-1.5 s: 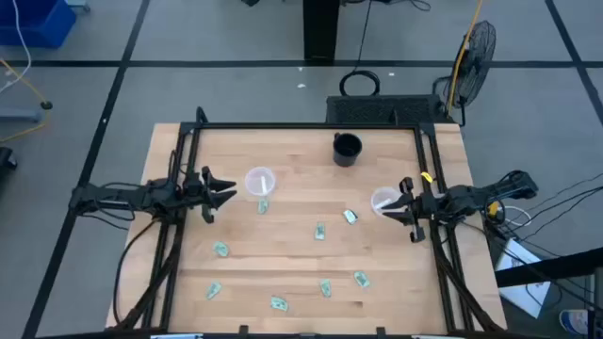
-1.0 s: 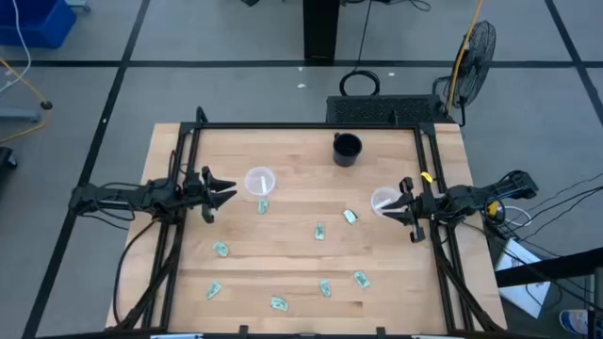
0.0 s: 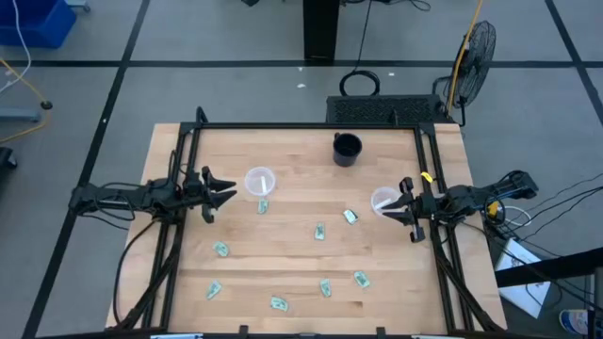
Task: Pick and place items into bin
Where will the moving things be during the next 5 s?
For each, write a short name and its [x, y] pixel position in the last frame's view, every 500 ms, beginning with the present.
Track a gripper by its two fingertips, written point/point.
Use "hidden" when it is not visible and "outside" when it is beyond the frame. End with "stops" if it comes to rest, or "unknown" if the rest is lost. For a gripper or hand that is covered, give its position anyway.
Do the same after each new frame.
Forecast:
robot's left gripper: [236, 184]/[237, 192] [236, 184]/[237, 192] [236, 184]/[237, 192] [236, 184]/[237, 192] [236, 184]/[237, 192] [233, 179]/[232, 186] [231, 173]/[231, 179] [237, 184]/[238, 191] [249, 187]/[251, 195] [263, 209]/[265, 218] [263, 209]/[266, 216]

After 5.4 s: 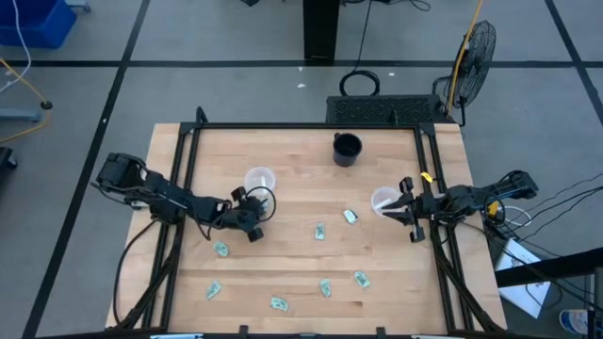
small green packet: [264, 205] [265, 190] [266, 177] hidden hidden [261, 186] stops
small green packet: [351, 217] [351, 217] [351, 217] [351, 217] [351, 217] [351, 217] [351, 217] [349, 214] [348, 210] [360, 209] [381, 210]
robot's left gripper: [263, 209]/[264, 212] [278, 202]/[278, 202] [260, 183]/[260, 183] [261, 183]/[261, 183] [263, 178]/[266, 183] [280, 162]/[283, 168] [286, 163]/[289, 169] stops
robot's right gripper: [383, 213]/[382, 209] [382, 210]/[382, 206] [381, 202]/[381, 199] [376, 206]/[376, 202] [373, 209]/[373, 199] [353, 224]/[353, 213] [348, 229]/[349, 219] [347, 224]/[348, 219] [340, 220]/[340, 220] [373, 201]/[373, 201] [388, 208]/[388, 208]

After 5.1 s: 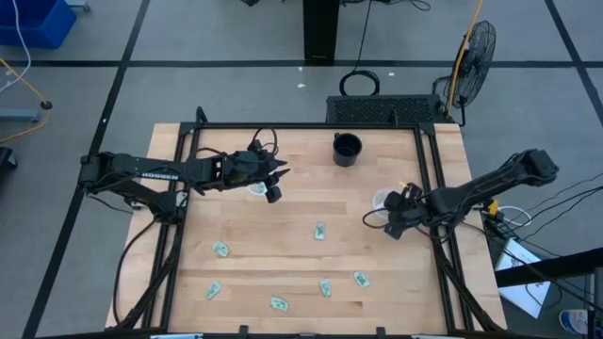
small green packet: [319, 231] [319, 231] [319, 231] [319, 232] [319, 232] [319, 233] hidden hidden [382, 213] hidden hidden
robot's left gripper: [287, 163]/[289, 169] [286, 163]/[289, 169] [284, 192]/[284, 198] [274, 223]/[274, 230] [273, 222]/[273, 228] [272, 222]/[272, 229] [272, 222]/[272, 229] [272, 222]/[271, 229] [272, 222]/[271, 229] [258, 224]/[258, 230] [234, 239]/[237, 244]
robot's right gripper: [389, 208]/[389, 208] [386, 209]/[387, 205] [366, 210]/[368, 205] [336, 232]/[335, 224] [318, 243]/[316, 232] [322, 237]/[321, 229] [327, 220]/[327, 219] [379, 199]/[380, 199] [385, 212]/[386, 209] [377, 208]/[378, 203] [357, 203]/[358, 197]

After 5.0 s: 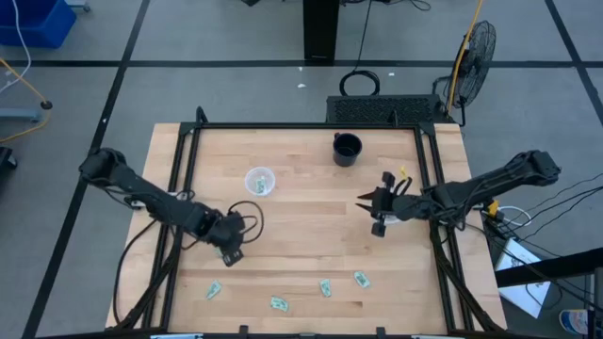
robot's left gripper: [233, 240]/[236, 246] [228, 248]/[231, 253] [225, 248]/[225, 248] [254, 226]/[254, 227] [263, 180]/[263, 181] [267, 184]/[267, 184] [266, 182]/[267, 185] [268, 174]/[270, 180] [281, 177]/[282, 183] stops
robot's right gripper: [357, 203]/[358, 198] [353, 203]/[354, 198] [352, 203]/[352, 197] [351, 201]/[352, 195] [350, 199]/[351, 193] [351, 199]/[352, 194] [351, 199]/[352, 193] [350, 204]/[351, 195] [338, 233]/[337, 224] [355, 280]/[353, 271] [360, 278]/[359, 271]

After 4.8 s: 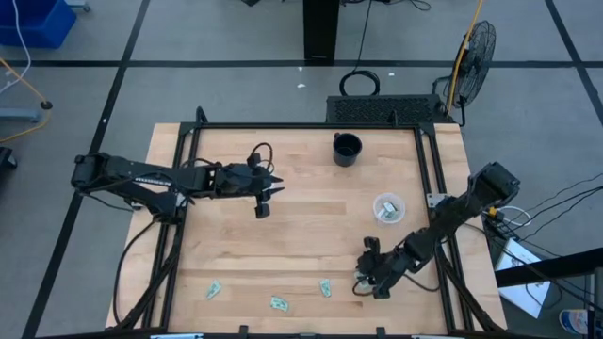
small green packet: [362, 279] [364, 278] [370, 252] [385, 216] [384, 209] [381, 208] hidden hidden hidden hidden hidden
robot's left gripper: [283, 181]/[284, 187] [283, 181]/[284, 187] [283, 180]/[284, 187] [283, 180]/[284, 187] [283, 180]/[284, 187] [283, 180]/[284, 187] [283, 198]/[282, 205] [285, 247]/[283, 253] [288, 260]/[286, 267] [287, 276]/[285, 282] [260, 267]/[260, 275]
robot's right gripper: [358, 278]/[357, 269] [360, 276]/[360, 275] [363, 248]/[363, 248] [386, 207]/[386, 207] [387, 206]/[387, 206] [382, 207]/[384, 204] [373, 206]/[375, 201] [362, 202]/[363, 197] [354, 201]/[355, 196] stops

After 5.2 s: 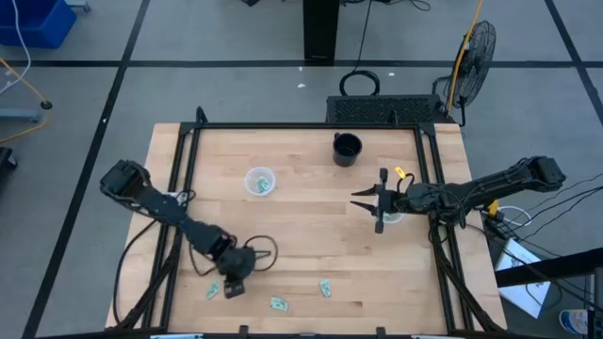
small green packet: [213, 290] [213, 290] [213, 290] hidden hidden hidden hidden [253, 186] hidden hidden [257, 188]
robot's left gripper: [237, 278]/[239, 286] [207, 287]/[212, 294] [194, 289]/[201, 295] [196, 300]/[203, 306] [199, 300]/[199, 301] [226, 280]/[226, 280] [258, 197]/[258, 198] [260, 172]/[261, 172] [256, 179]/[257, 181] [257, 175]/[259, 182] [284, 171]/[286, 178]
robot's right gripper: [351, 200]/[352, 194] [351, 199]/[351, 193] [350, 195]/[352, 189] [351, 194]/[352, 188] [351, 194]/[352, 188] [351, 193]/[352, 187] [351, 193]/[352, 187] [350, 198]/[351, 192] [352, 206]/[353, 200] [353, 214]/[353, 208] [331, 271]/[329, 264]

